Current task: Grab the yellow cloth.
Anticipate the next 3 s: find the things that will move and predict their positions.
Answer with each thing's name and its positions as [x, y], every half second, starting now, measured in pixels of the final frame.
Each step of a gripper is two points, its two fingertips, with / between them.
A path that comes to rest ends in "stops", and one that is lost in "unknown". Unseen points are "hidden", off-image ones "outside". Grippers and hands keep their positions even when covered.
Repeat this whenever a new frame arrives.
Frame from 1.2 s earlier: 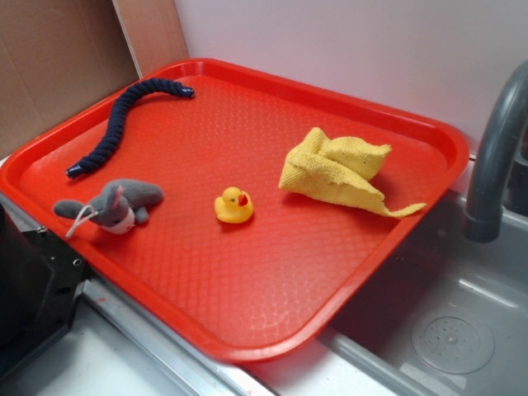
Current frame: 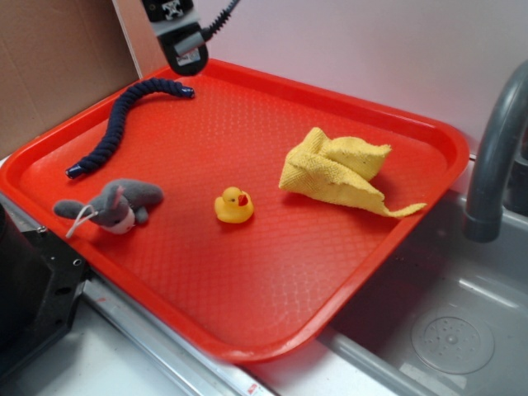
yellow cloth: [337, 172] [337, 172] [337, 175] [339, 181] [316, 180] [246, 151] [173, 73]
robot's right gripper: [173, 14]/[195, 50] [242, 49]/[254, 92] [346, 96]/[338, 148] [354, 158]/[349, 199] [336, 168]/[336, 193] [228, 152]/[233, 166] [168, 76]/[178, 86]

